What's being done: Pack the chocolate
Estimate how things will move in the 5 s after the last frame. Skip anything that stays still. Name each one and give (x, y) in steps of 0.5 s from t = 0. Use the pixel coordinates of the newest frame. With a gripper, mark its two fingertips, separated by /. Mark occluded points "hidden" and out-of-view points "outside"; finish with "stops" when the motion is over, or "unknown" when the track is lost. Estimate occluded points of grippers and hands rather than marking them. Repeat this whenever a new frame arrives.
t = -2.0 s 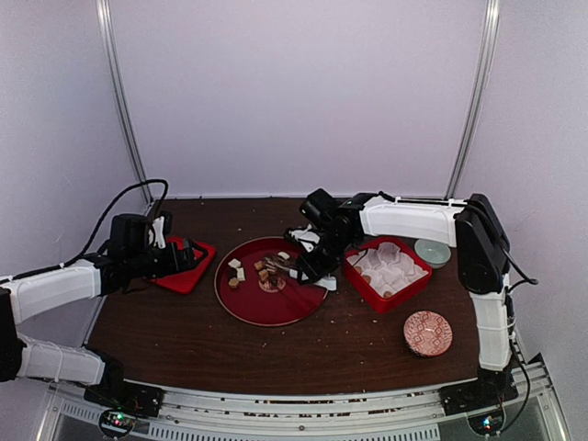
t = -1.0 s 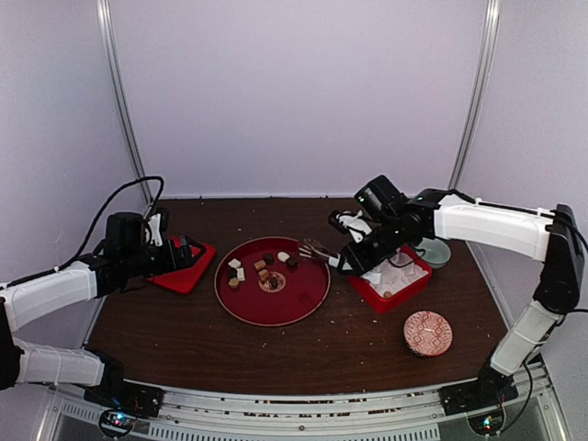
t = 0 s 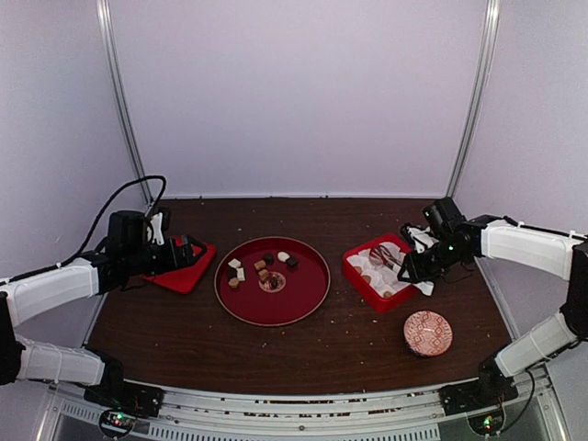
metal tongs with white handle: (401, 270) (397, 261) (373, 256) (327, 269) (313, 261) (311, 260) (308, 259) (312, 260) (353, 263) (395, 267) (416, 273)
oval white chocolate: (283, 256) (283, 256) (283, 256) (283, 256) (283, 256) (283, 256) (281, 256) (282, 257) (322, 255) (365, 253) (387, 258)
robot's right gripper: (399, 277)/(408, 276) (396, 270)/(407, 268) (366, 260)/(377, 256) (326, 276)/(337, 270) (311, 267)/(322, 261) (312, 267)/(323, 261) (310, 267)/(320, 260) (314, 267)/(321, 262) (343, 264)/(351, 259) (408, 270)/(417, 267) (415, 285)/(425, 282)

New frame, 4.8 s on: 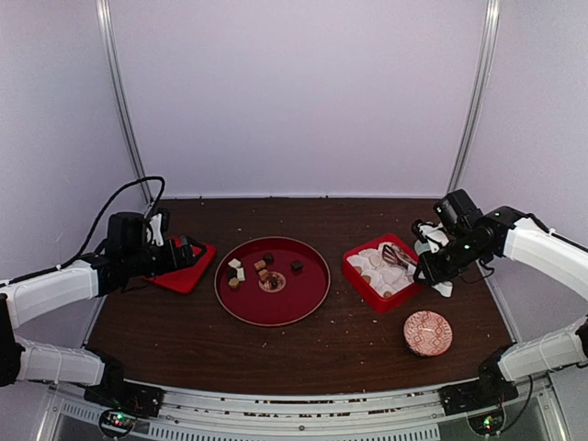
metal tongs with white handle: (415, 270) (418, 278) (414, 280) (410, 268) (329, 249) (279, 284) (270, 285) (269, 285) (272, 285) (285, 272) (342, 269)
oval white chocolate: (386, 254) (390, 267) (388, 273) stops
rectangular white chocolate: (241, 274) (241, 274) (241, 274) (241, 274) (241, 274) (241, 274) (239, 274) (237, 272) (238, 271) (246, 254) (305, 247)
robot's right gripper: (416, 278)/(425, 275) (417, 287)/(427, 283) (413, 288)/(424, 284) (407, 277)/(419, 272) (326, 257)/(337, 250) (281, 293)/(290, 284) (271, 293)/(280, 285) (272, 293)/(280, 286) (275, 292)/(283, 285) (281, 279)/(289, 273) (358, 269)/(366, 265)

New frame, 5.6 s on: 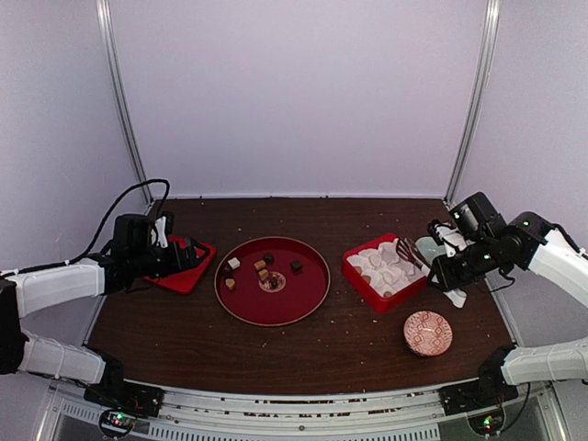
metal tongs with white handle: (430, 273) (441, 292) (437, 293) (436, 291) (429, 288) (397, 267) (356, 253) (313, 263) (293, 273) (288, 278) (291, 280)
rectangular white chocolate: (401, 247) (411, 273) (409, 276) stops
robot's left gripper: (186, 260)/(209, 251) (188, 257)/(210, 248) (190, 259)/(212, 250) (191, 260)/(213, 251) (192, 261)/(214, 252) (191, 261)/(213, 252) (190, 263)/(212, 254) (192, 268)/(214, 260) stops
robot's right gripper: (429, 281)/(438, 278) (440, 300)/(449, 297) (436, 301)/(445, 299) (434, 299)/(444, 296) (434, 299)/(446, 295) (426, 278)/(438, 275) (347, 260)/(357, 254) (311, 274)/(321, 268) (287, 284)/(297, 276) (289, 287)/(300, 278) (292, 287)/(301, 280)

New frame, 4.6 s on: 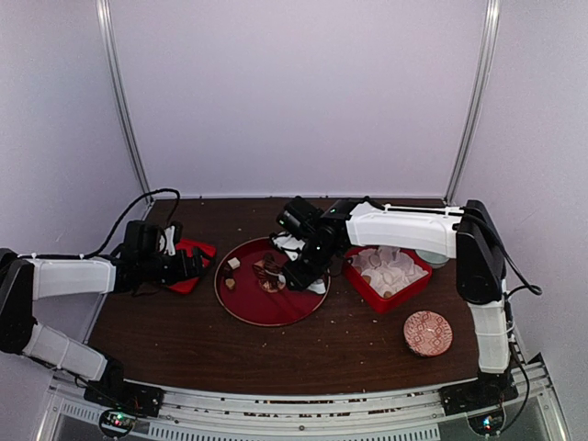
metal tongs with white handle: (288, 278) (292, 280) (333, 263) (405, 260) (411, 264) (409, 266) (407, 259) (375, 242) (339, 257) (302, 275) (283, 279)
light brown chocolate cube: (264, 275) (264, 275) (298, 247) (381, 242) (389, 251) (388, 255) stops
robot's right gripper: (290, 287)/(300, 279) (295, 288)/(303, 281) (334, 271)/(343, 265) (403, 267)/(412, 264) (411, 270)/(420, 267) (407, 273)/(418, 270) (405, 266)/(417, 263) (370, 249)/(381, 245) (306, 270)/(317, 264) (293, 288)/(305, 280) (283, 289)/(294, 281)

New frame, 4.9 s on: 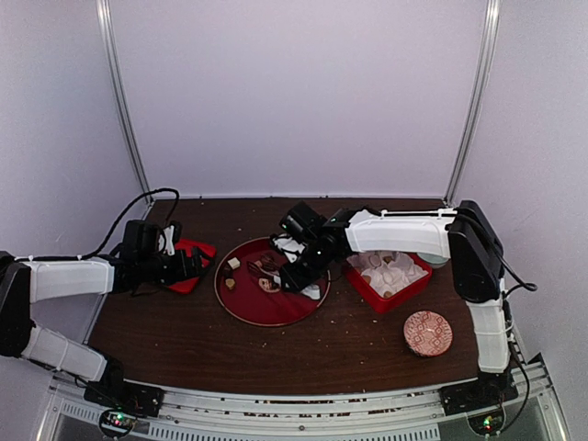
metal tongs with white handle: (283, 279) (280, 279) (284, 274) (320, 265) (389, 260) (424, 265) (419, 267) (408, 260) (367, 265) (303, 278) (279, 289)
caramel chocolate square: (258, 266) (253, 265) (255, 261) (288, 249) (362, 240) (402, 248) (404, 260) (403, 265) stops
robot's left gripper: (191, 270)/(214, 262) (191, 270)/(214, 262) (191, 270)/(214, 262) (191, 270)/(214, 262) (192, 272)/(215, 263) (193, 272)/(216, 264) (193, 270)/(217, 262) (194, 271)/(217, 263) (195, 271)/(219, 263) (198, 274)/(221, 266) (204, 275)/(226, 267)
robot's right gripper: (284, 289)/(296, 281) (280, 287)/(290, 281) (286, 286)/(295, 279) (312, 277)/(322, 271) (400, 263)/(410, 260) (421, 275)/(432, 273) (422, 279)/(435, 276) (419, 276)/(432, 273) (366, 268)/(377, 262) (303, 289)/(313, 281) (282, 298)/(291, 289)

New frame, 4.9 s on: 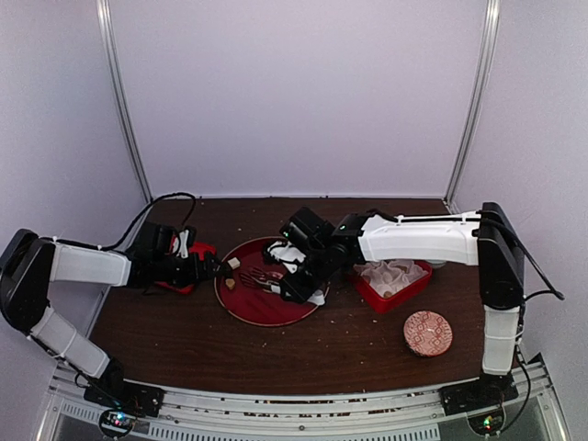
metal tongs with white handle: (281, 289) (267, 293) (277, 292) (287, 290) (303, 288) (391, 274) (423, 272) (432, 276) (436, 277) (436, 276) (399, 259)
round caramel chocolate: (230, 284) (230, 284) (239, 282) (247, 279) (262, 275) (358, 254) (395, 254) (407, 262) (414, 267) (414, 271) (413, 277)
robot's left gripper: (203, 275)/(225, 268) (209, 276)/(231, 269) (213, 277)/(234, 270) (212, 274)/(234, 267) (211, 271)/(233, 264) (211, 271)/(233, 264) (212, 270)/(233, 263) stops
robot's right gripper: (283, 298)/(292, 289) (270, 301)/(279, 291) (264, 302)/(272, 293) (275, 304)/(282, 296) (309, 295)/(317, 287) (403, 276)/(412, 272) (429, 280)/(439, 276) (436, 284)/(446, 279) (437, 284)/(448, 279) (437, 284)/(450, 278) (402, 259)/(415, 254)

